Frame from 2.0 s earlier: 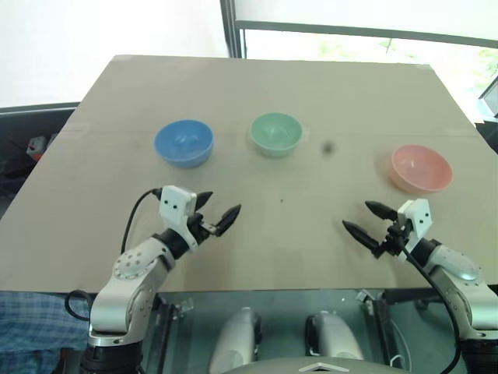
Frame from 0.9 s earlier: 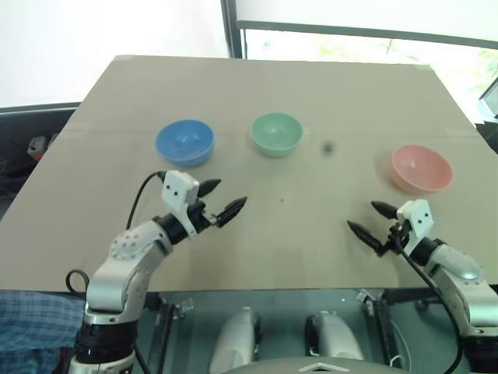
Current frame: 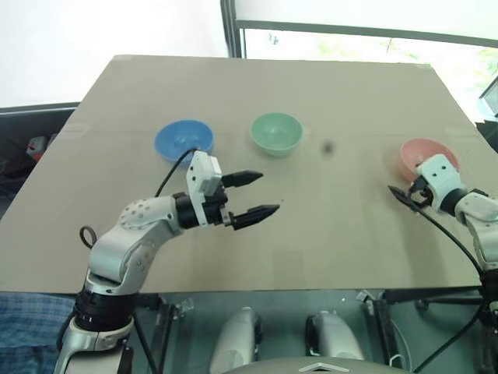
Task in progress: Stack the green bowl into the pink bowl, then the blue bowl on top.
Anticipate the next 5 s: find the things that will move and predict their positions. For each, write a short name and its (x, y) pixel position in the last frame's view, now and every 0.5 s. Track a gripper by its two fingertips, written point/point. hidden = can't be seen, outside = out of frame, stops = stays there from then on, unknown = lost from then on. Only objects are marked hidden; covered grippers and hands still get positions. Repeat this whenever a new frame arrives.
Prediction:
pink bowl: (429, 161) (431, 161) (428, 157) (330, 164) (298, 185) (289, 188) (287, 190) (283, 193) (282, 201) stops
green bowl: (275, 135) (275, 135) (275, 135) (275, 135) (275, 135) (274, 135) (269, 134) (269, 134) (271, 131) (272, 112) (293, 125)
blue bowl: (184, 143) (184, 143) (184, 143) (184, 143) (184, 143) (182, 144) (175, 144) (171, 146) (167, 146) (167, 146) (173, 145)
left gripper: (264, 175)/(280, 206) (268, 174)/(283, 206) (268, 175)/(283, 206) (233, 188)/(251, 213) (208, 190)/(227, 213) (209, 182)/(229, 203) (194, 163)/(219, 181) (179, 161)/(207, 177) (167, 160)/(198, 175) (179, 160)/(207, 177) (219, 164)/(238, 189)
right gripper: (415, 169)/(388, 185) (409, 176)/(398, 183) (405, 174)/(397, 177) (322, 184)/(312, 194) (292, 192)/(284, 211) (294, 168)/(282, 205) (272, 123)/(260, 156) (261, 136)/(254, 155) (253, 146)/(250, 153) (256, 136)/(253, 139) (279, 150)/(273, 161)

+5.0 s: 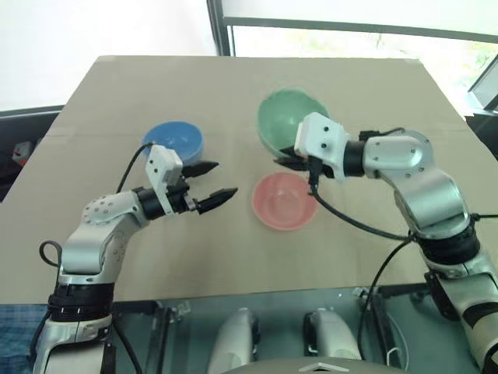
pink bowl: (285, 201) (287, 203) (287, 203) (291, 202) stops
green bowl: (293, 125) (286, 166) (289, 193) (292, 199) stops
blue bowl: (173, 145) (176, 144) (176, 144) (179, 143) (183, 143) (184, 142) (197, 147) (242, 166) (287, 185) (298, 192) (296, 191)
left gripper: (219, 164)/(238, 189) (229, 155)/(242, 183) (233, 160)/(245, 188) (213, 146)/(232, 168) (184, 146)/(208, 166) (190, 148)/(207, 156) (216, 153)/(222, 159) (256, 172)/(258, 184) (296, 191)/(293, 208) (274, 181)/(276, 202) (215, 185)/(224, 199)
right gripper: (279, 150)/(273, 161) (274, 182)/(265, 193) (281, 180)/(268, 211) (347, 154)/(332, 183) (371, 147)/(364, 182) (370, 153)/(364, 190) (370, 155)/(362, 192) (369, 160)/(361, 196) (368, 164)/(360, 200) (373, 176)/(365, 211) (385, 193)/(376, 225)

